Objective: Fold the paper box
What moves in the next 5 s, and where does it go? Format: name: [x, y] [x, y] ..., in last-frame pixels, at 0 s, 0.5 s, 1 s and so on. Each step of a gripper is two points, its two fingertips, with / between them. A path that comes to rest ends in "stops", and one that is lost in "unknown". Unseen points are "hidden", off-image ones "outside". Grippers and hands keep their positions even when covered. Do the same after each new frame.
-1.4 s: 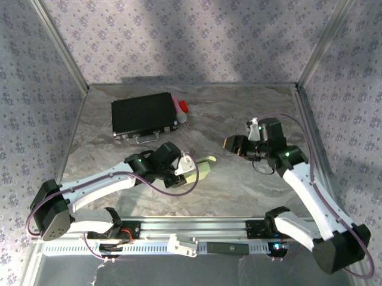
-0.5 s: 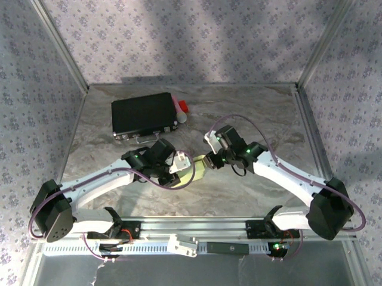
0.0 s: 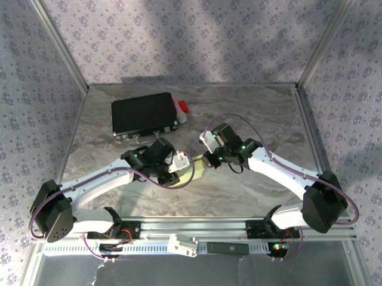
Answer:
light green paper box: [186, 170] [185, 170] [185, 170] [184, 170] [184, 170] [184, 170] [183, 170] [181, 169] [179, 169] [176, 170] [174, 170]
robot's left gripper: [174, 169]/[177, 178] [174, 169]/[177, 179] [173, 169]/[177, 178] [173, 169]/[177, 178] [173, 169]/[177, 178] [173, 169]/[177, 178] [172, 168]/[176, 177] [172, 166]/[176, 176] [171, 166]/[175, 176] [170, 165]/[174, 174] [164, 153]/[175, 164]
robot's right gripper: [203, 160]/[207, 156] [201, 162]/[206, 157] [199, 162]/[203, 158] [203, 155]/[209, 150] [202, 159]/[207, 155] [202, 159]/[205, 157] [200, 159]/[200, 159] [198, 161]/[198, 160] [197, 162]/[197, 162] stops

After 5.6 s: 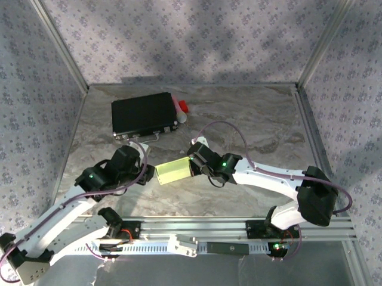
light green paper box: [174, 170] [174, 170] [174, 170] [174, 170] [174, 170] [176, 170] [176, 169] [177, 169] [179, 169] stops
robot's left gripper: [144, 166]/[152, 169] [149, 169]/[155, 172] [152, 170]/[156, 171] [154, 169]/[157, 170] [156, 170]/[158, 170] [157, 167]/[160, 168] [159, 167]/[161, 167] [159, 168]/[161, 167] stops
robot's right gripper: [194, 161]/[195, 161] [194, 161]/[194, 161] [194, 161]/[194, 161] [194, 161]/[194, 161] [194, 161]/[194, 161] [195, 161]/[196, 161] [195, 161]/[196, 161] [196, 161]/[196, 161] [197, 162]/[197, 161] [189, 163]/[201, 161] [202, 157]/[213, 168]

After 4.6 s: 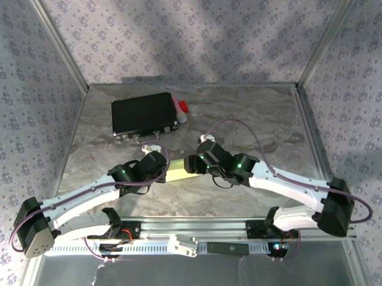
light green paper box: [181, 169] [182, 169] [183, 168] [182, 168] [181, 167] [181, 167] [180, 166] [181, 165] [186, 166] [194, 172] [196, 178]
robot's left gripper: [161, 168]/[162, 168] [161, 168]/[163, 169] [162, 168]/[163, 168] [161, 167]/[169, 168] [155, 163]/[165, 161] [153, 169]/[161, 165] [154, 167]/[161, 163] [159, 167]/[163, 165] [166, 168]/[167, 167] [173, 182]/[175, 181] [149, 164]/[166, 159]
robot's right gripper: [187, 162]/[202, 160] [201, 157]/[210, 170] [196, 157]/[200, 170] [197, 157]/[199, 167] [197, 159]/[199, 166] [197, 159]/[199, 166] [197, 160]/[199, 165] [198, 160]/[199, 165] [202, 161]/[204, 165] [219, 173]/[222, 178] [228, 153]/[244, 163]

